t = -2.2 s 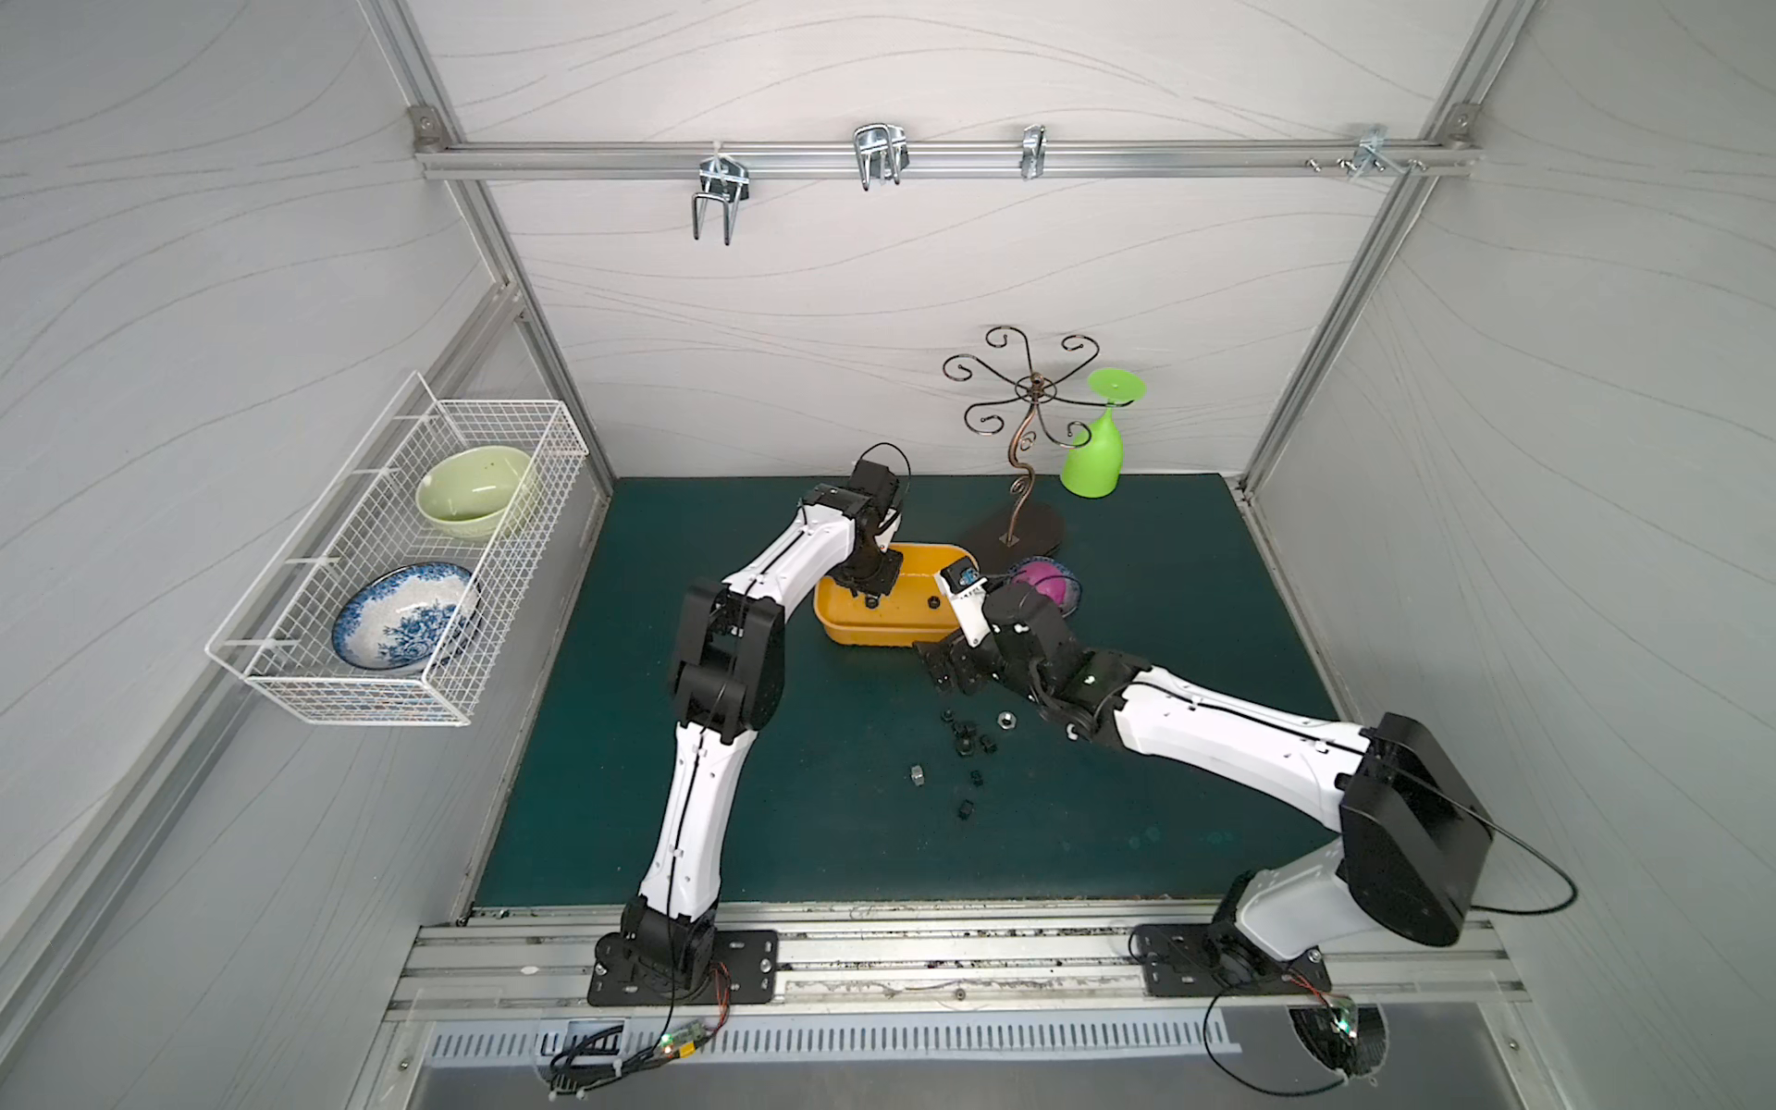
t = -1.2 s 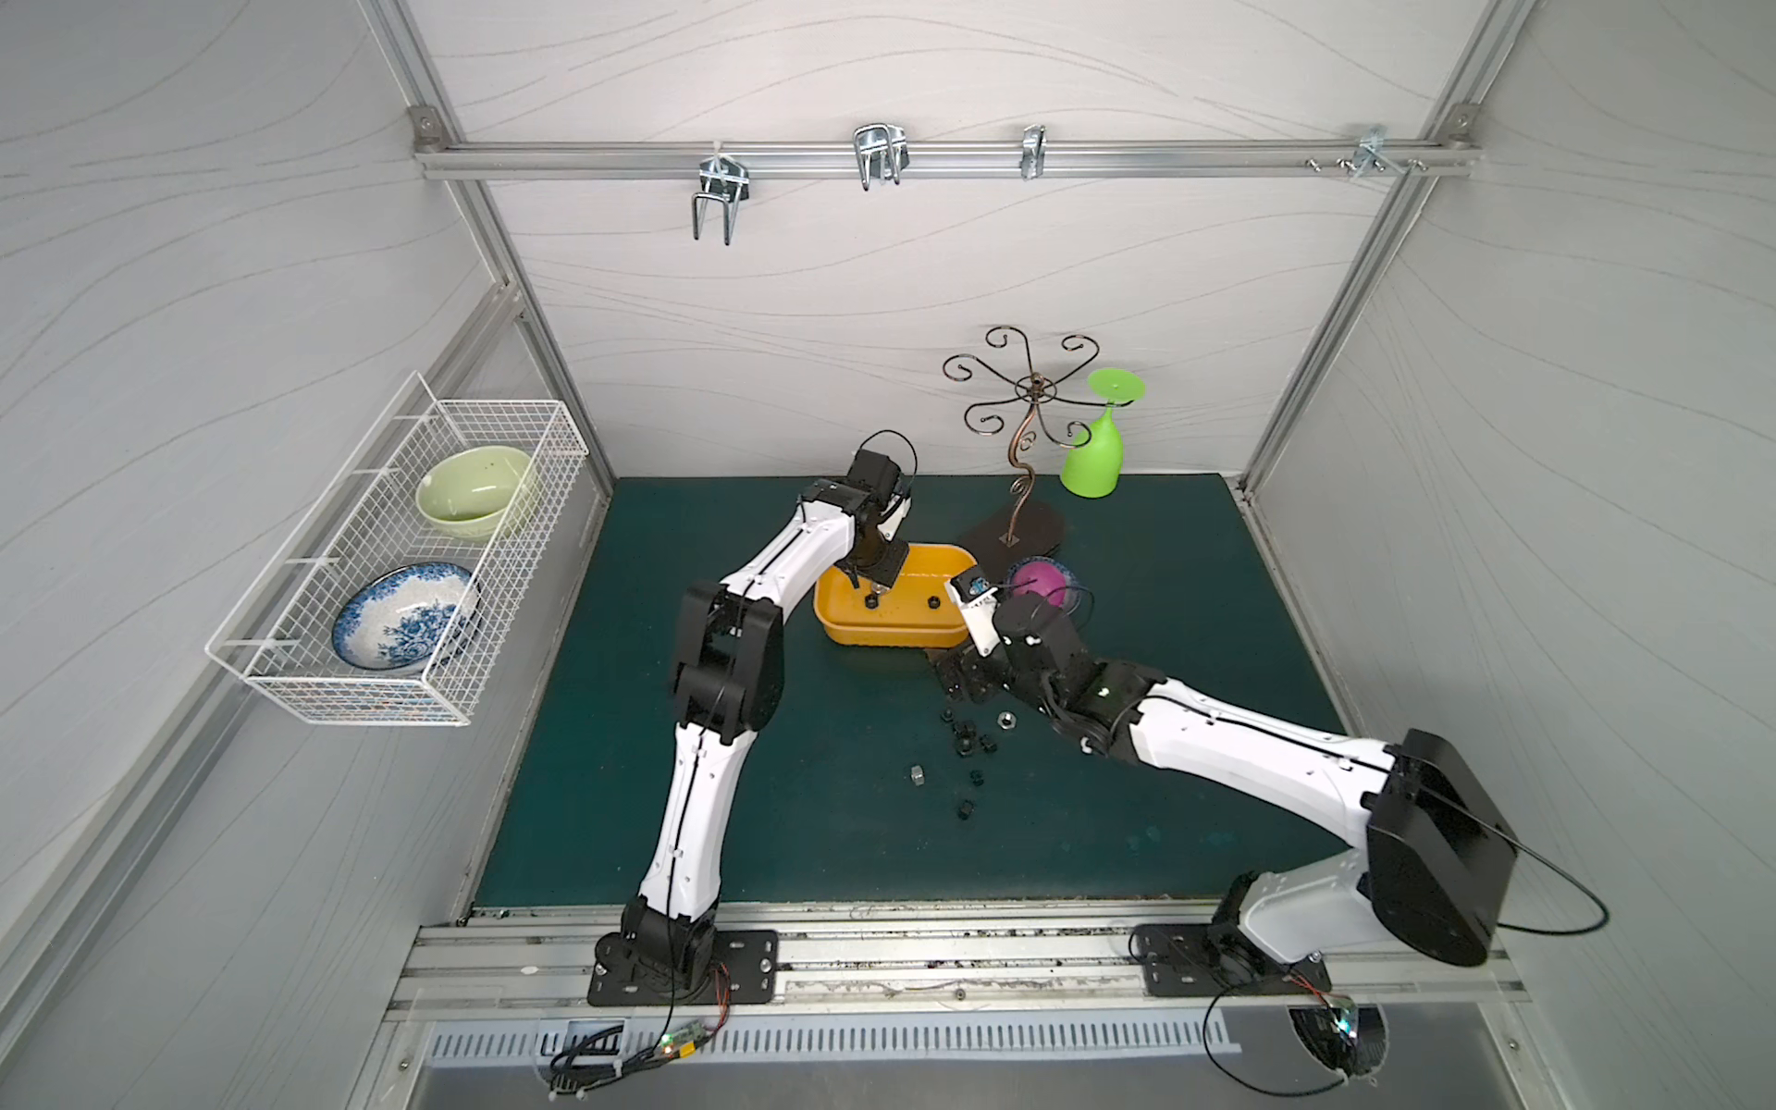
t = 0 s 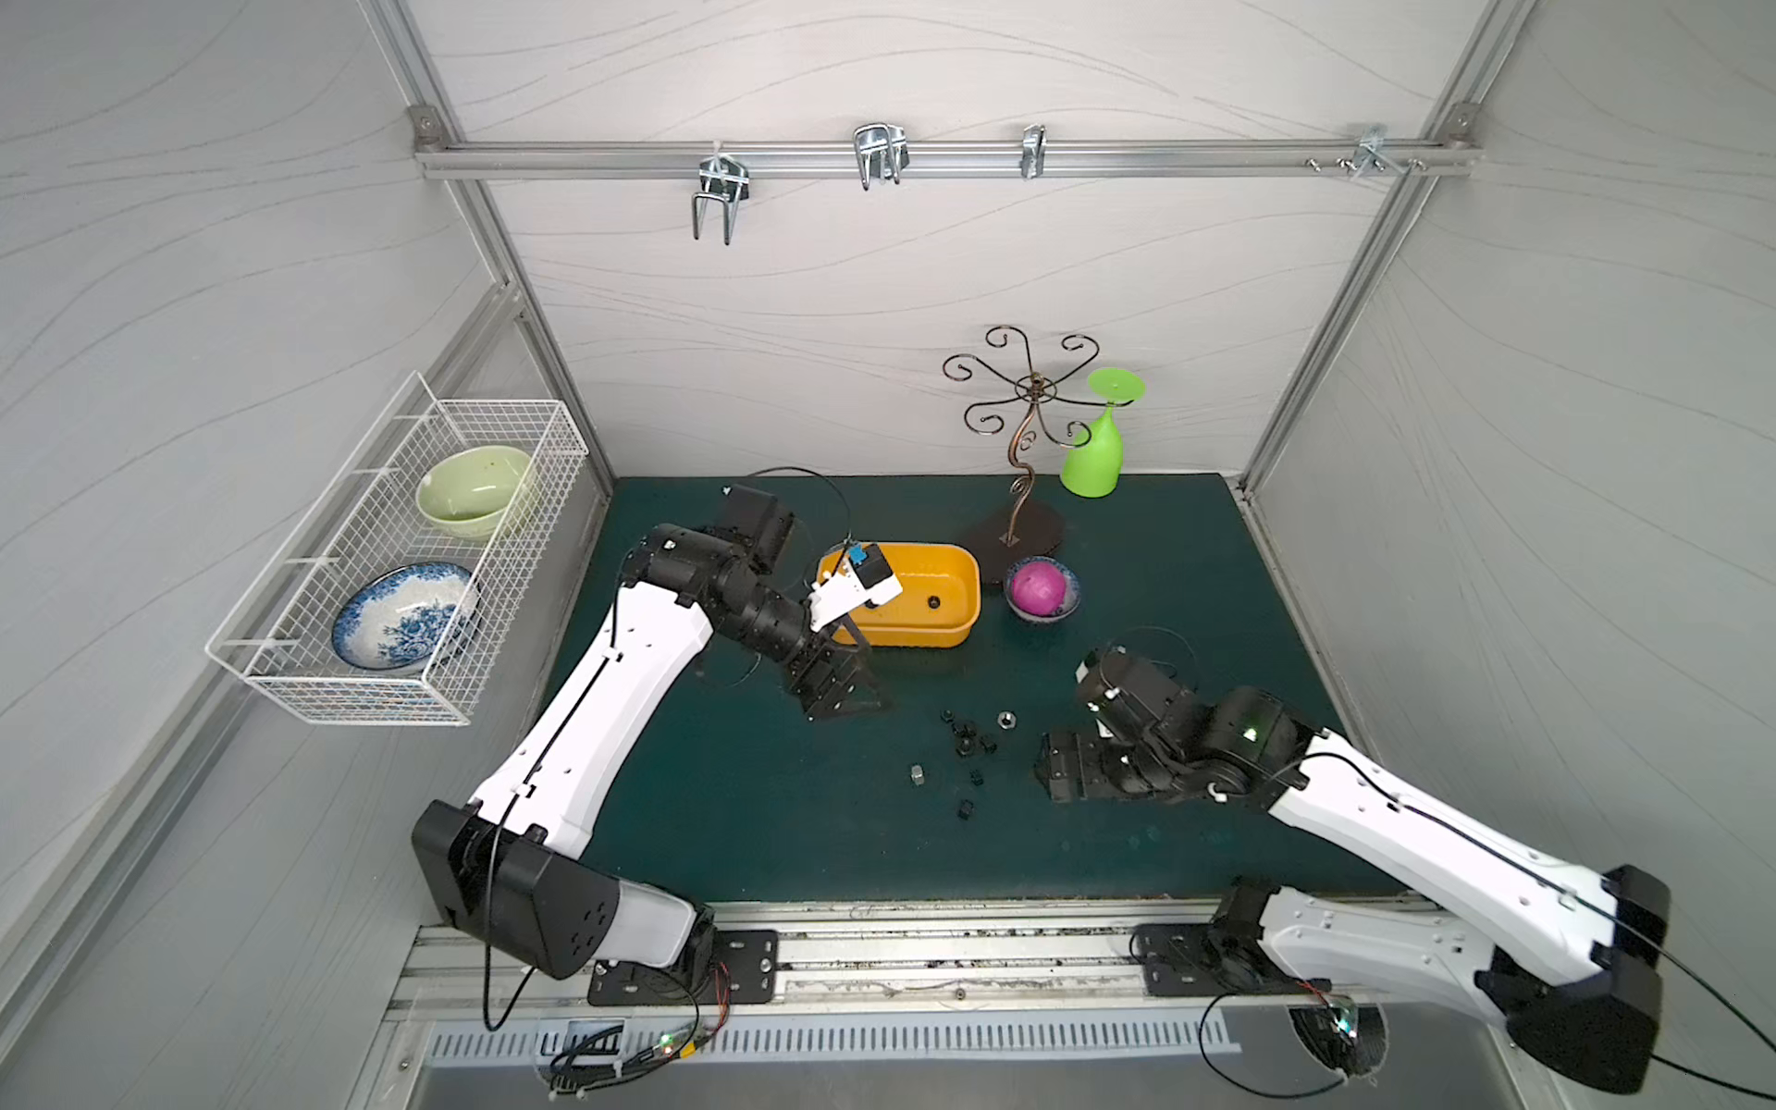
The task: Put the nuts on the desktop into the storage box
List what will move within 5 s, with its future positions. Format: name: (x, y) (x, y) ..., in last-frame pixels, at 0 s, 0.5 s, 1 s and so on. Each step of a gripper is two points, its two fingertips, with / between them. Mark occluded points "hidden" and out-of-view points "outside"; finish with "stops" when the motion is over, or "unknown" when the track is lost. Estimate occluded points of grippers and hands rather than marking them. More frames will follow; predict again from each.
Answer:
left gripper: (844, 719)/(885, 702) (821, 748)/(855, 732) (807, 766)/(840, 743) (810, 799)/(842, 777) (811, 817)/(842, 798) (813, 816)/(844, 796) (813, 806)/(844, 787) (814, 760)/(845, 741) (820, 718)/(850, 698) (826, 675)/(855, 655) (832, 651)/(860, 633)
right gripper: (1041, 746)/(1052, 799) (977, 732)/(990, 785) (926, 748)/(938, 793) (905, 758)/(914, 791) (906, 759)/(917, 786) (908, 759)/(919, 780) (909, 756)/(917, 772) (905, 716)/(911, 730) (908, 662)/(915, 678) (911, 609)/(919, 625) (906, 579)/(914, 595)

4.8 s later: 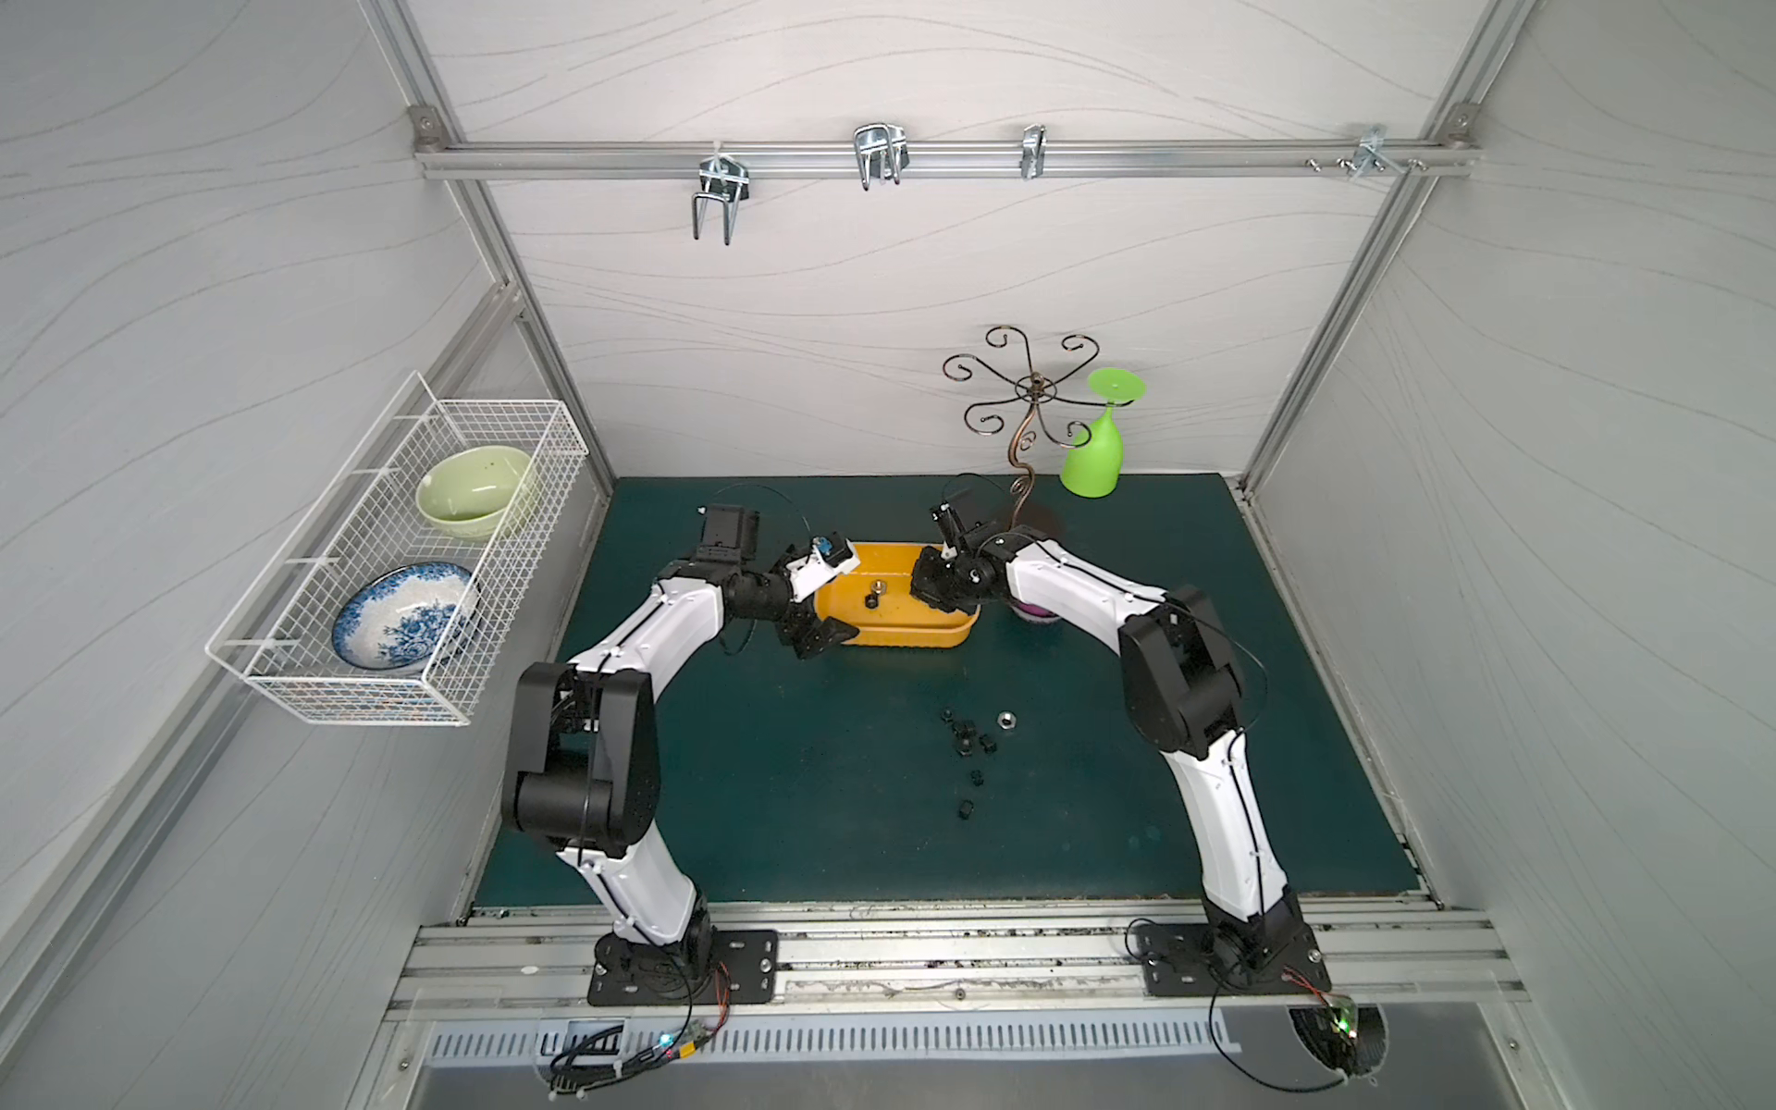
left gripper: (830, 652)/(857, 633) (835, 650)/(863, 633) (835, 652)/(863, 635) (837, 649)/(865, 631) (846, 631)/(875, 608) (849, 630)/(877, 608) (835, 641)/(866, 616) (824, 677)/(855, 655) (855, 733)/(885, 723) (870, 769)/(901, 760) (836, 771)/(867, 760)
right gripper: (913, 580)/(921, 597) (898, 577)/(906, 593) (894, 574)/(902, 588) (895, 571)/(904, 589) (904, 570)/(917, 590) (916, 558)/(930, 580) (902, 569)/(910, 602) (935, 647)/(952, 688) (995, 684)/(1012, 729) (996, 725)/(1016, 767) (966, 787)/(993, 812)

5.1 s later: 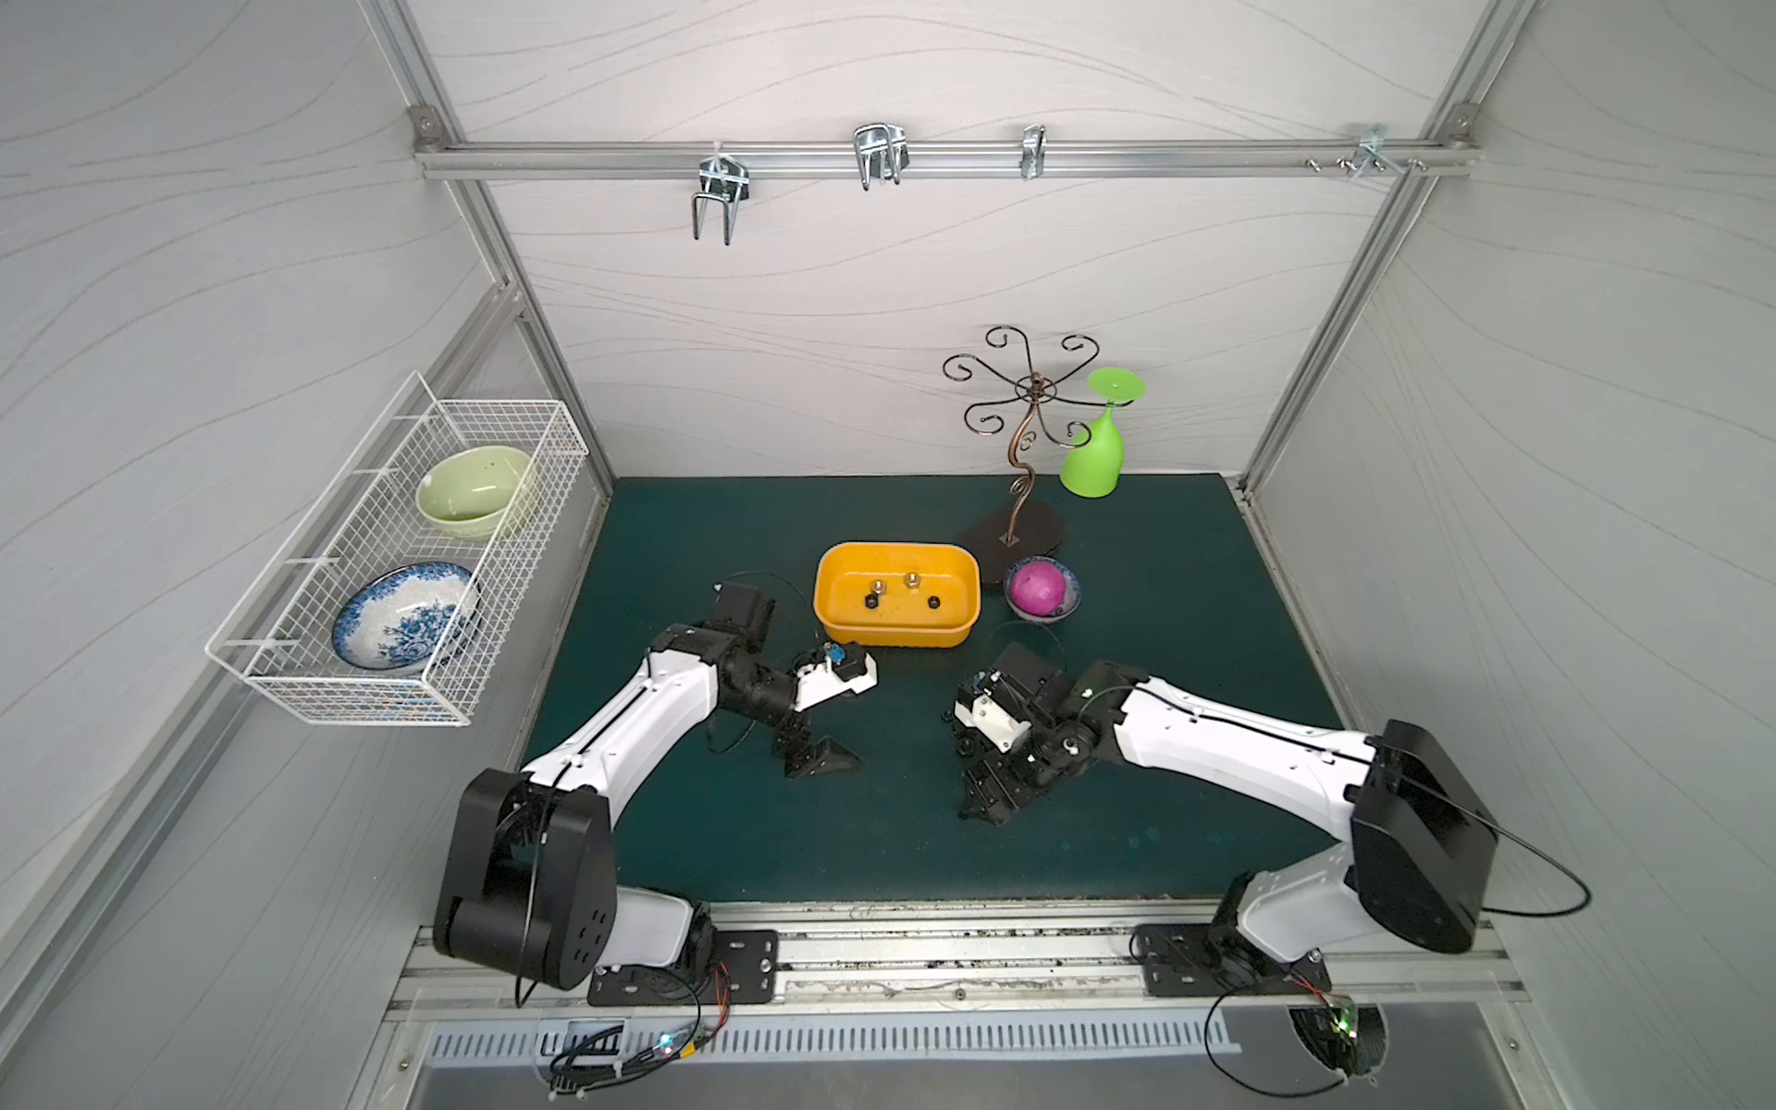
left gripper: (830, 771)/(860, 760) (802, 785)/(833, 771) (796, 794)/(827, 777) (794, 791)/(824, 774) (794, 791)/(824, 774) (794, 769)/(824, 755) (805, 697)/(835, 680) (820, 646)/(852, 626) (835, 604)/(869, 582) (848, 603)/(880, 581) (852, 608)/(882, 586)
right gripper: (960, 799)/(988, 821) (941, 802)/(966, 830) (946, 799)/(971, 824) (949, 802)/(968, 821) (952, 805)/(968, 819) (949, 758)/(966, 777) (938, 680)/(952, 697) (932, 626)/(944, 643) (925, 580)/(936, 596) stops

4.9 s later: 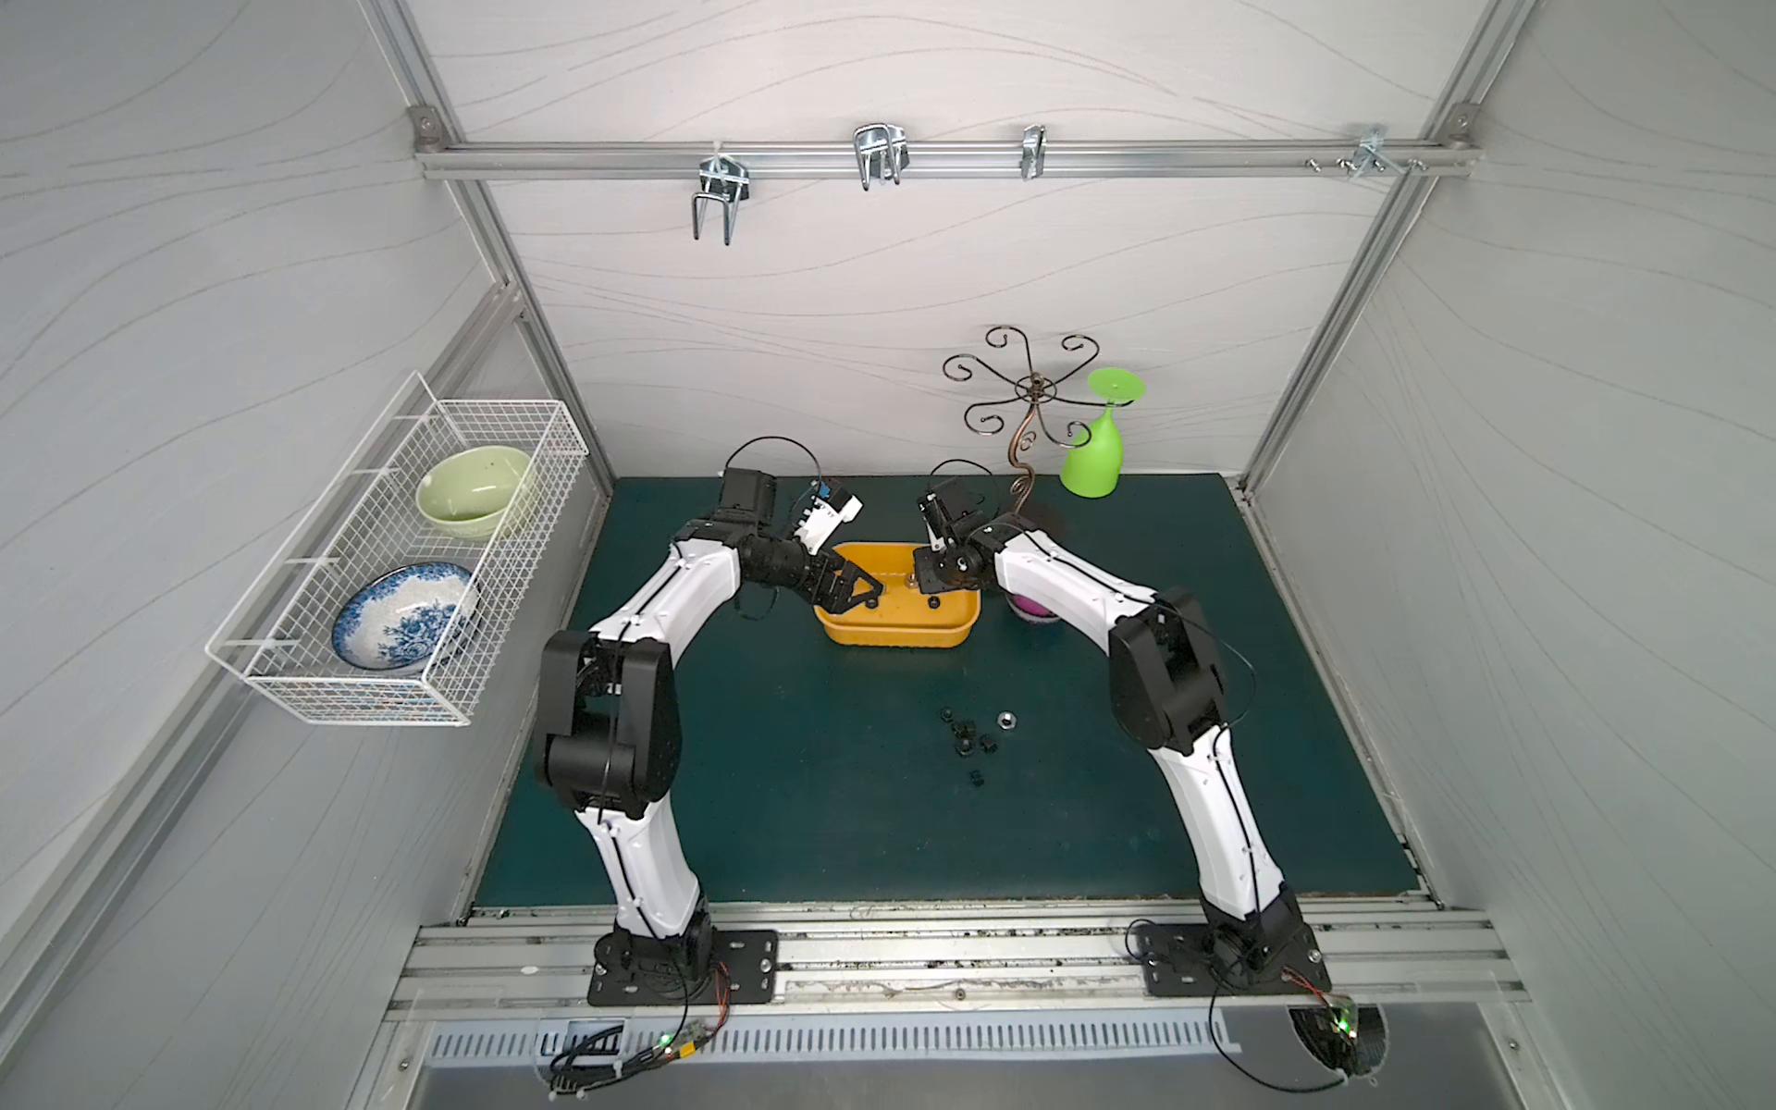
left gripper: (852, 608)/(882, 586) (852, 608)/(882, 586) (852, 608)/(882, 586) (852, 608)/(882, 586) (850, 608)/(881, 586) (839, 608)/(871, 584) (821, 604)/(851, 574) (825, 609)/(856, 577) (876, 649)/(907, 629) (895, 729)/(926, 719) (923, 764)/(958, 754)
right gripper: (919, 577)/(930, 591) (915, 577)/(928, 591) (914, 579)/(930, 592) (914, 579)/(934, 594) (915, 562)/(935, 579) (907, 567)/(925, 599) (939, 625)/(964, 672) (990, 749)/(1047, 796) (1024, 833)/(1101, 869) (1034, 836)/(1101, 876) (1037, 818)/(1077, 859)

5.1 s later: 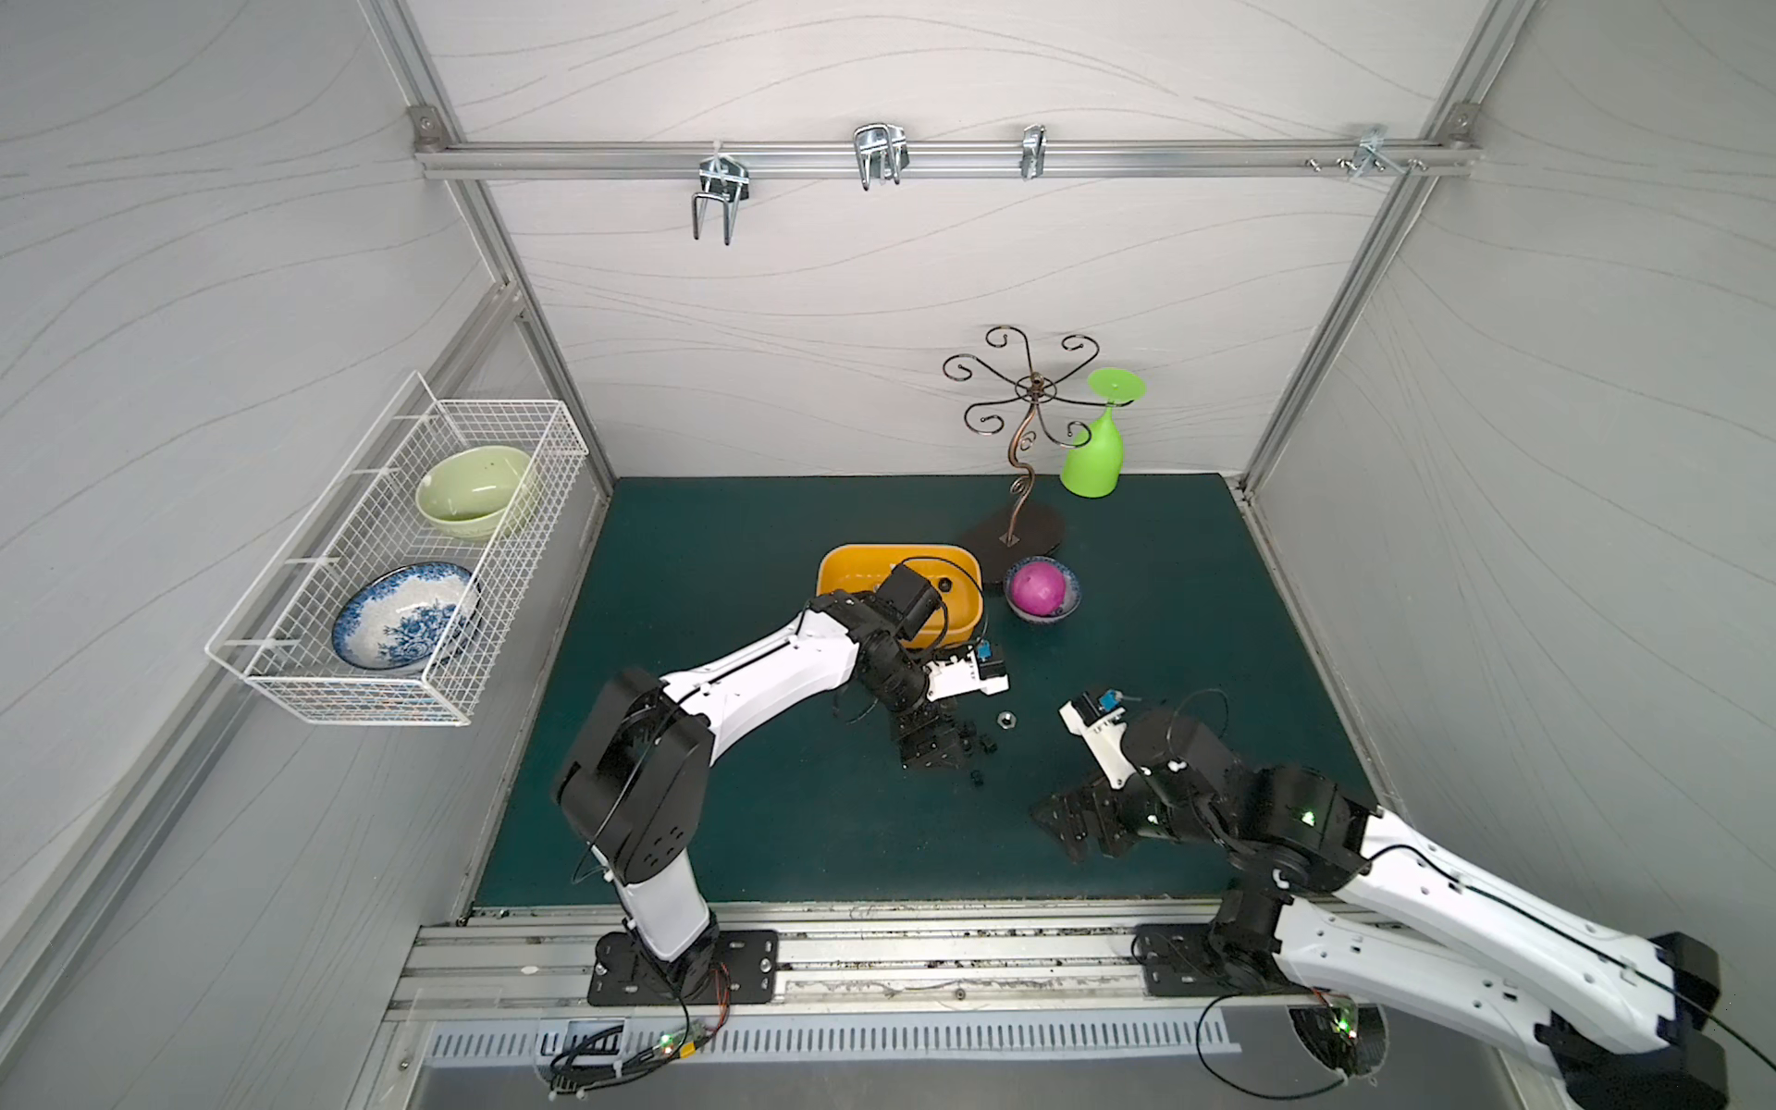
left gripper: (930, 769)/(966, 758) (932, 783)/(968, 776) (937, 794)/(971, 789) (940, 801)/(973, 796) (941, 805)/(974, 799) (949, 799)/(982, 791) (952, 785)/(980, 780) (952, 785)/(980, 777) (949, 774)/(979, 765) (934, 742)/(965, 732) (956, 776)/(988, 765)
right gripper: (1038, 813)/(1071, 855) (1026, 811)/(1062, 850) (1033, 804)/(1062, 842) (1040, 800)/(1068, 841) (1041, 799)/(1071, 841) (1030, 799)/(1060, 838) (1024, 799)/(1057, 841) (1021, 796)/(1055, 835) (1019, 790)/(1052, 830) (1009, 771)/(1042, 815) (1028, 786)/(1061, 829)

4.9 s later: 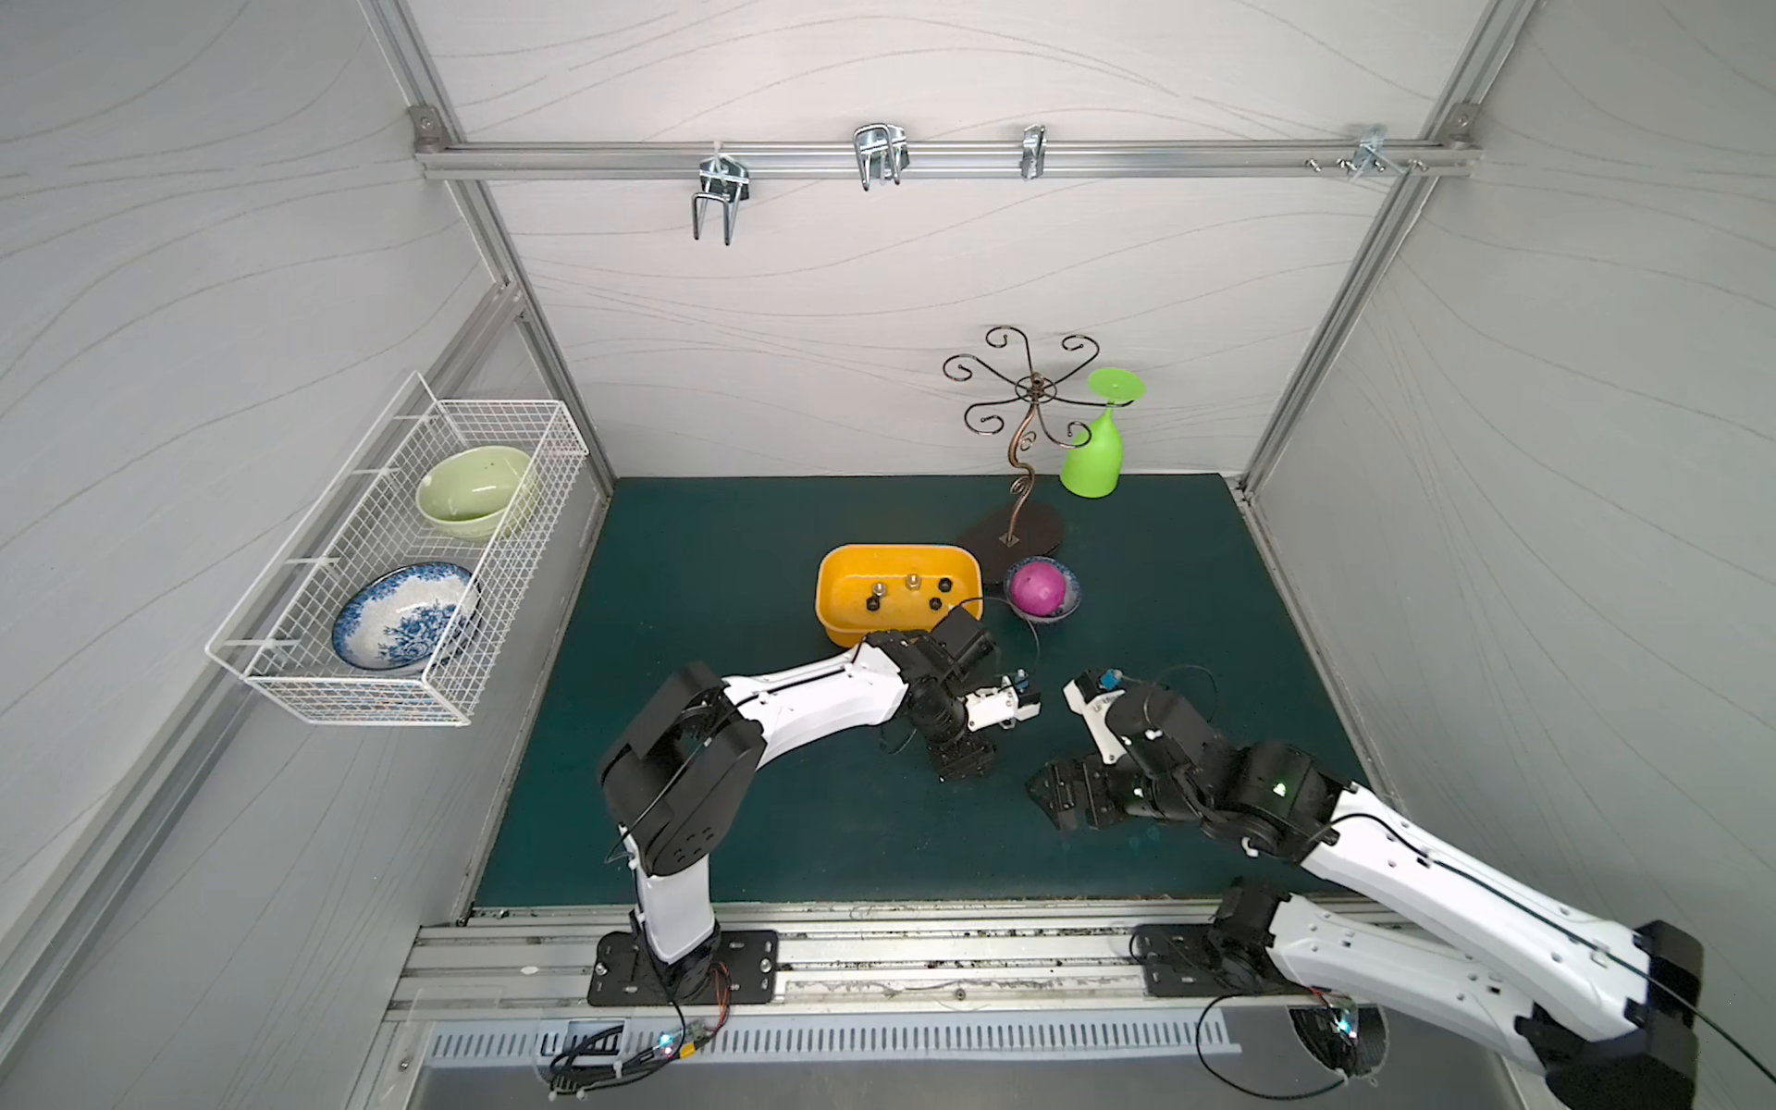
left gripper: (955, 777)/(988, 766) (960, 774)/(990, 763) (965, 777)/(991, 768) (968, 782)/(991, 774) (968, 781)/(989, 774) (956, 728)/(974, 721) (935, 642)/(950, 632) (907, 591)/(921, 580) (887, 588)/(901, 581) (887, 600)/(904, 594) (888, 604)/(905, 599)
right gripper: (1027, 785)/(1060, 827) (1032, 791)/(1063, 835) (1032, 791)/(1063, 833) (1035, 791)/(1065, 832) (1035, 793)/(1068, 836) (1011, 763)/(1042, 808) (971, 712)/(997, 758) (933, 654)/(960, 700) (921, 626)/(944, 670) stops

